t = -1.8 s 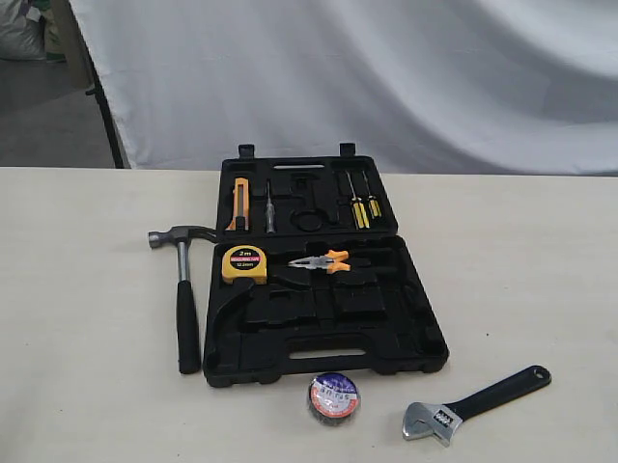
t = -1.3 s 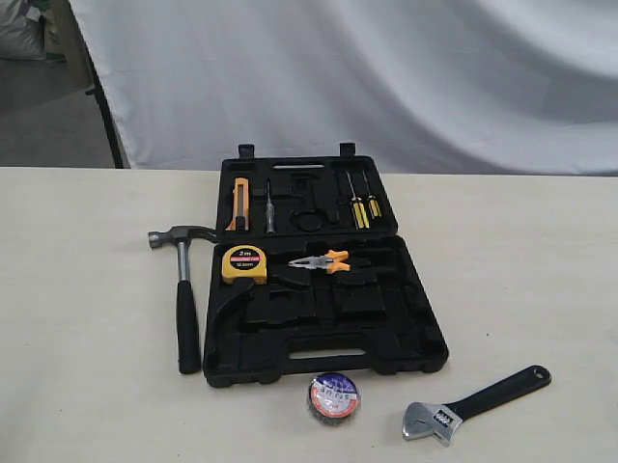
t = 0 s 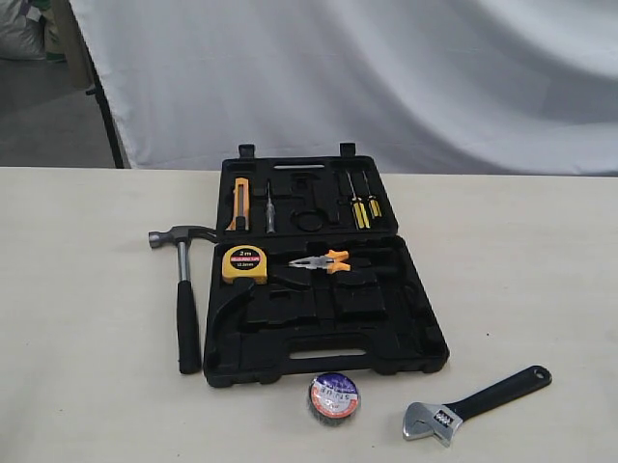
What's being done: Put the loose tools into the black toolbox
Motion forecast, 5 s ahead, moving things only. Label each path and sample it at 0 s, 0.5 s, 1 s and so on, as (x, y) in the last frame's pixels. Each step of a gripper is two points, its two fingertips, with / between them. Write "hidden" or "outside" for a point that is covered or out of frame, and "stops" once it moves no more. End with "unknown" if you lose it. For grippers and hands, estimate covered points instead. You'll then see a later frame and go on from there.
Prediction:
roll of electrical tape: (334, 398) (334, 398) (334, 398) (334, 398) (335, 399) (336, 399) (341, 408) (344, 407) (333, 386) (300, 321) hidden
robot's right gripper: outside outside (444, 412)/(458, 410) (282, 414)/(343, 376) (309, 382)/(365, 350) (306, 412)/(361, 381) (314, 412)/(357, 390) (316, 403)/(362, 382) (312, 402)/(359, 384) (270, 315)/(317, 300) (240, 199)/(283, 183)

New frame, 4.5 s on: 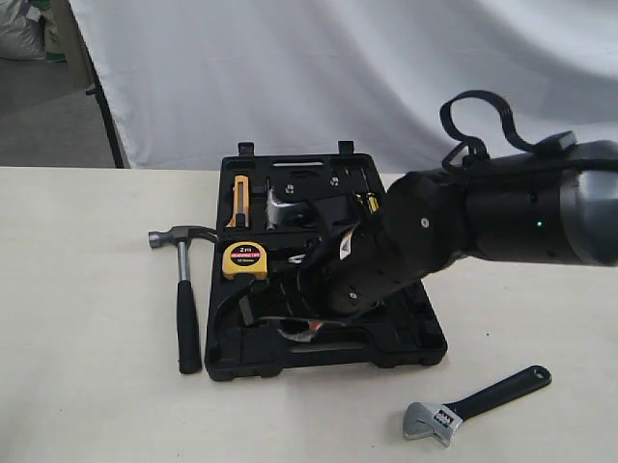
roll of electrical tape: (300, 321) hidden hidden hidden (313, 213) hidden (313, 213) stops
robot's right gripper: (270, 315)/(317, 300) (240, 199)/(283, 183) (276, 206)/(311, 200) (292, 211)/(325, 203) (280, 200)/(330, 197) (308, 198)/(308, 198) (309, 197)/(309, 197) (339, 146)/(339, 146) (375, 183)/(375, 183) (361, 267)/(361, 267) (375, 296)/(375, 296)

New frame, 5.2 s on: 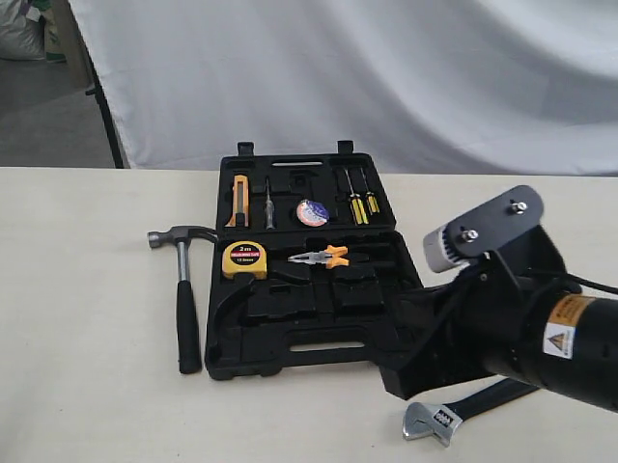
adjustable wrench: (475, 404) (475, 404) (475, 404) (475, 404) (476, 404) (479, 405) (487, 413) (489, 415) (487, 436) (472, 457) (444, 424)
robot's right gripper: (400, 299)/(400, 299) (425, 313)/(425, 313) (402, 342)/(450, 313) (388, 383)/(429, 341) (437, 434)/(467, 389) (417, 428)/(439, 382) (415, 397)/(437, 351) (426, 447)/(447, 401) (423, 444)/(440, 410) (392, 459)/(417, 433) (386, 441)/(411, 415)

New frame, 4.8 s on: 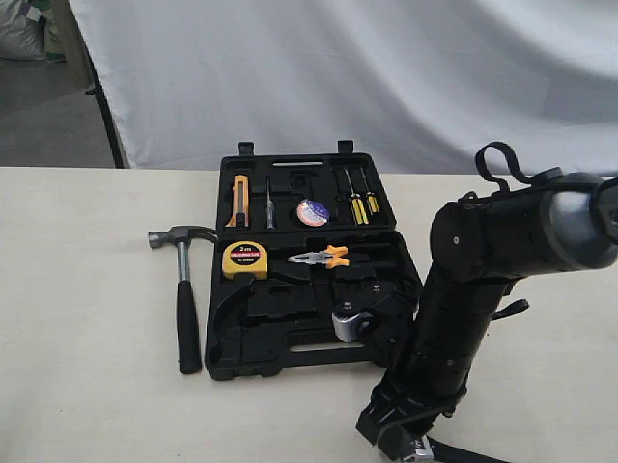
adjustable wrench: (468, 458) (408, 374) (358, 310) (331, 279) (322, 264) (325, 266) (330, 272) (333, 276) (331, 278) (330, 280) (329, 274)
robot's right gripper: (388, 454)/(413, 428) (366, 394)/(391, 369) (275, 313)/(295, 289) (267, 277)/(283, 250) (263, 272)/(278, 245) (278, 293)/(290, 266) (274, 295)/(287, 268) (272, 295)/(288, 270) (267, 281)/(293, 251) (269, 185)/(270, 184) (287, 278)/(288, 277)

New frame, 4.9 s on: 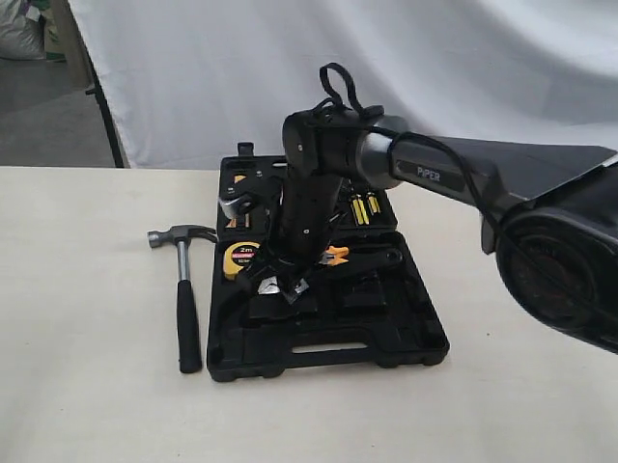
adjustable wrench: (329, 274) (329, 275) (332, 281) (335, 287) stops
robot's right gripper: (287, 286)/(288, 286) outside (321, 292)/(322, 292) (319, 210)/(319, 210) (328, 297)/(328, 297) (324, 276)/(324, 276) (200, 265)/(201, 265) (135, 298)/(165, 278) (124, 330)/(176, 292) (107, 304)/(156, 266) (138, 302)/(184, 272)

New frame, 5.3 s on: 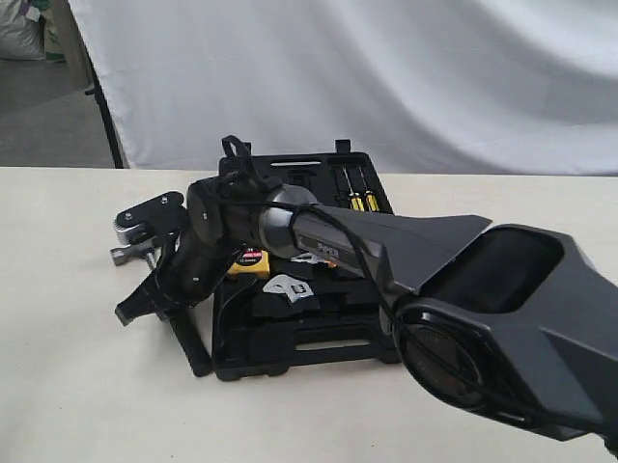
claw hammer: (169, 305) (138, 347) (180, 396) (222, 446) (239, 459) (255, 449) (235, 401) (339, 296) (335, 269) (336, 299) (330, 318)
robot's right gripper: (156, 316)/(179, 302) (125, 353)/(146, 337) outside outside/(279, 461) (172, 461)/(219, 382) (191, 442)/(200, 425) (168, 382)/(178, 366) (279, 274)/(286, 260) (277, 241)/(281, 227) (280, 300)/(281, 286) (274, 325)/(273, 311)

